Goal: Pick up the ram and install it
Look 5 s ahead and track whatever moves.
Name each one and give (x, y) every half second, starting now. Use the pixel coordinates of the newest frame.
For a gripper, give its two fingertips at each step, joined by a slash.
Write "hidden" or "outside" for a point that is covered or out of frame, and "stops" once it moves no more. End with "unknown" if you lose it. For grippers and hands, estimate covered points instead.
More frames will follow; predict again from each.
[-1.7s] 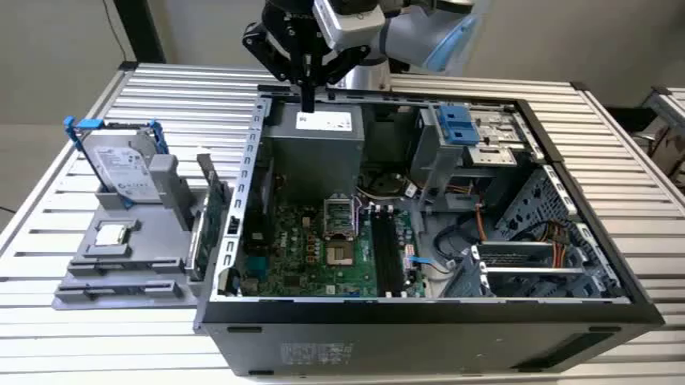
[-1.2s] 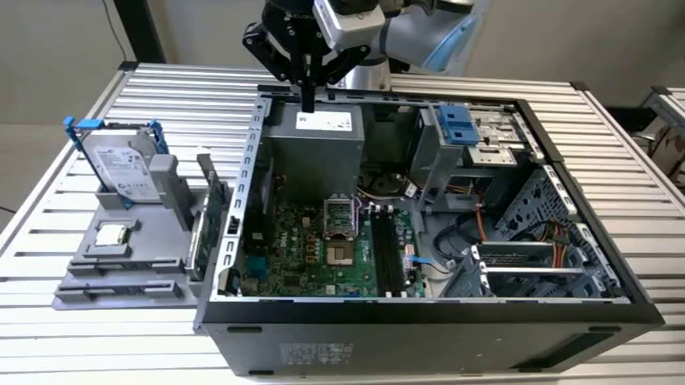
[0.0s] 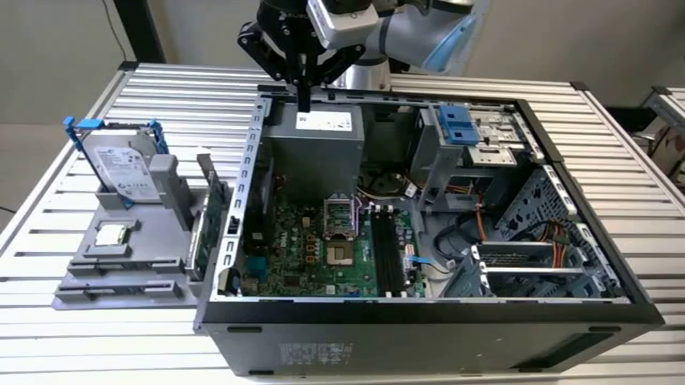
gripper: (305, 108)/(305, 108) (302, 107)/(302, 107) (299, 107)/(299, 107) (296, 107)/(296, 107) (293, 107)/(293, 107) (290, 106)/(290, 106) (286, 106)/(286, 106) (283, 106)/(283, 106) (281, 105)/(281, 105) (278, 103)/(278, 103) (273, 102)/(273, 102)

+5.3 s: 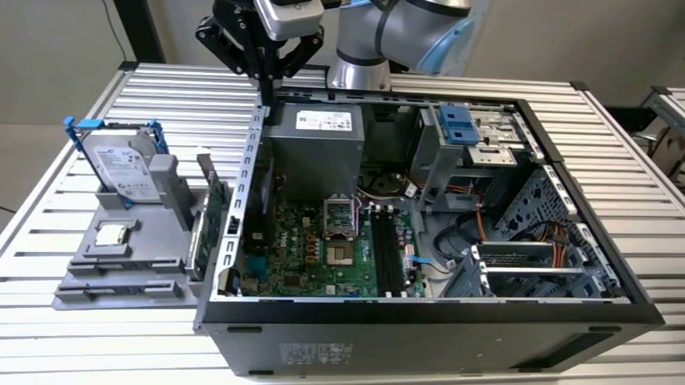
gripper: (269, 102)/(269, 102) (263, 102)/(263, 102) (256, 101)/(256, 101) (251, 101)/(251, 101) (246, 101)/(246, 101) (241, 100)/(241, 100) (236, 100)/(236, 100) (232, 99)/(232, 99) (229, 97)/(229, 97) (227, 95)/(227, 95) (224, 93)/(224, 93)

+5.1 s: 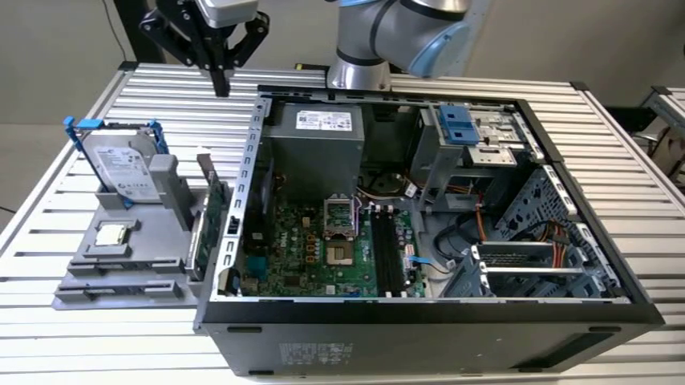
gripper: (223, 92)/(223, 92) (220, 91)/(220, 91) (215, 89)/(215, 89) (210, 88)/(210, 88) (203, 86)/(203, 86) (196, 85)/(196, 85) (187, 84)/(187, 84) (178, 83)/(178, 83) (168, 82)/(168, 82) (158, 80)/(158, 80) (148, 79)/(148, 79)

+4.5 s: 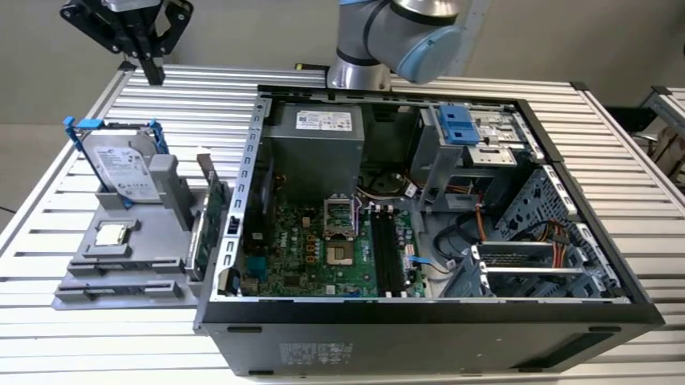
gripper: (158, 80)/(158, 80) (148, 79)/(148, 79) (137, 78)/(137, 78) (127, 77)/(127, 77) (118, 76)/(118, 76) (111, 76)/(111, 76) (109, 75)/(109, 75) (100, 77)/(100, 77) (96, 82)/(96, 82) (91, 89)/(91, 89) (85, 97)/(85, 97)

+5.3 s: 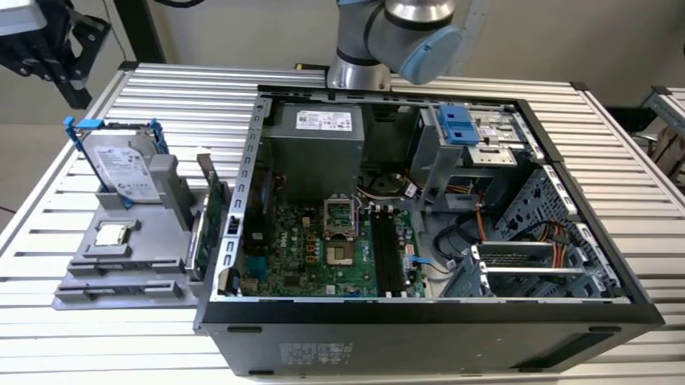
gripper: (82, 103)/(82, 103) (74, 115)/(74, 115) (66, 127)/(66, 127) (60, 137)/(60, 137) (55, 147)/(55, 147) (50, 156)/(50, 156) (45, 163)/(45, 163) (39, 172)/(39, 172) stops

